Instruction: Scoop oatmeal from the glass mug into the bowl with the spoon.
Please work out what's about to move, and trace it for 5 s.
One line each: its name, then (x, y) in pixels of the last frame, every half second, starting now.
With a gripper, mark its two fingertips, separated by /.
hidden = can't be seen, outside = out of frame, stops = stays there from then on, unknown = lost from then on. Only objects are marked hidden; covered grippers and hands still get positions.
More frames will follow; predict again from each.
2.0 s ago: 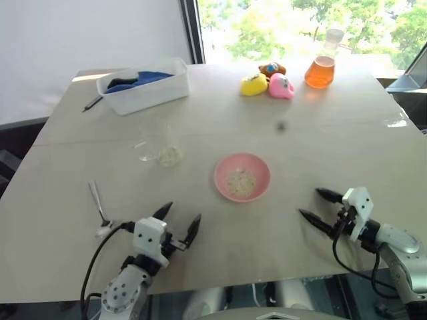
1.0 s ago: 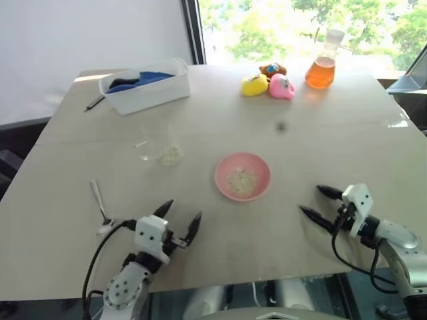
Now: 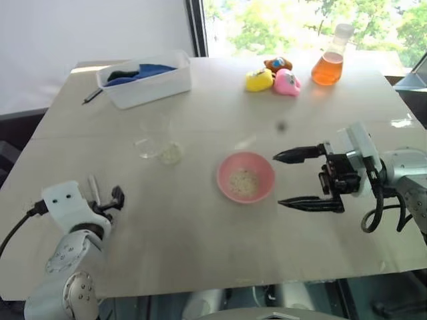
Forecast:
metal spoon: (99, 207) (102, 206) (109, 209) (119, 214) (130, 219) (174, 206) (214, 195) (220, 197) (220, 196) (225, 186) (226, 165)
pink bowl: (246, 177) (246, 176) (246, 176) (245, 176) (245, 176) (242, 176) (240, 175) (238, 175) (238, 175) (240, 173) (243, 167)
left gripper: (77, 191)/(117, 187) (87, 201)/(124, 197) (99, 208)/(127, 205) (114, 216)/(130, 215) (129, 224)/(133, 225) (171, 213)/(175, 215) (209, 203)/(212, 205) (213, 205)/(217, 207) (214, 202)/(218, 205) (195, 187)/(218, 203) (126, 171)/(156, 175)
right gripper: (278, 201)/(272, 158) (275, 204)/(268, 159) (272, 203)/(267, 158) (269, 198)/(266, 157) (266, 193)/(266, 155) (240, 190)/(248, 162) (209, 189)/(224, 171) (207, 181)/(216, 172) (212, 175)/(214, 173) (222, 162)/(223, 160) (230, 135)/(232, 134)

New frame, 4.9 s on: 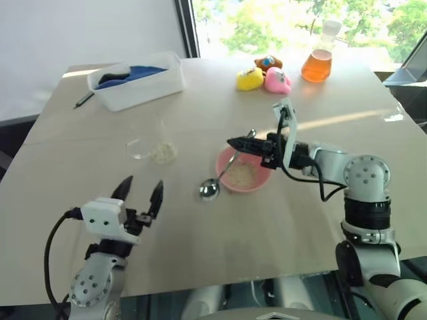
metal spoon: (224, 170) (234, 143) (258, 111) (264, 104) (253, 93) (223, 102) (221, 131) (222, 138) (232, 127) (243, 116) (249, 112)
glass mug: (153, 140) (153, 140) (149, 142) (152, 145) (166, 141) (200, 139) (215, 142) stops
pink bowl: (243, 167) (244, 167) (240, 168) (239, 168) (240, 167) (242, 168) (248, 172) stops
left gripper: (132, 175)/(161, 180) (102, 152)/(136, 155) (103, 145)/(134, 149) (122, 133)/(132, 135) (139, 130)/(144, 130) (178, 125)/(182, 127) (196, 124)/(200, 126) stops
right gripper: (227, 141)/(229, 140) (243, 112)/(245, 111) (270, 82)/(272, 80) (277, 75)/(279, 73) (264, 63)/(266, 61) (222, 72)/(224, 70) (213, 113)/(215, 110) (217, 116)/(219, 113) (234, 103)/(236, 101) (250, 90)/(252, 88) (261, 86)/(263, 84)

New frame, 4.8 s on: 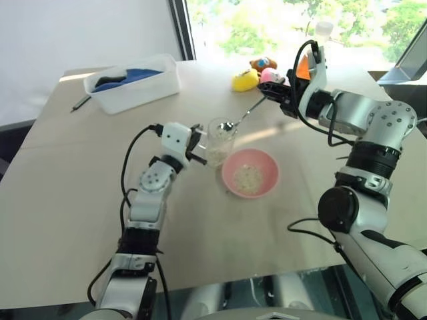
metal spoon: (247, 113) (252, 112) (257, 111) (270, 124) (272, 136) (263, 126) (246, 130) (228, 139) (215, 141) (211, 141) (216, 146)
glass mug: (218, 142) (217, 142) (216, 142) (214, 143) (214, 143) (214, 143) (213, 143) (212, 143) stops
left gripper: (197, 125)/(202, 127) (197, 125)/(201, 128) (196, 126)/(200, 128) (195, 127)/(199, 129) (194, 127)/(198, 129) (194, 127)/(198, 129) (193, 128)/(197, 130) (192, 128)/(197, 131) (187, 132)/(197, 137) (183, 135)/(197, 145) (183, 133)/(196, 143)
right gripper: (258, 86)/(260, 84) (266, 87)/(268, 85) (274, 87)/(276, 85) (285, 101)/(287, 99) (274, 111)/(276, 109) (260, 101)/(262, 99) (242, 89)/(247, 87) (224, 78)/(232, 75) (222, 63)/(232, 60) (226, 56)/(237, 53) (236, 57)/(252, 53)

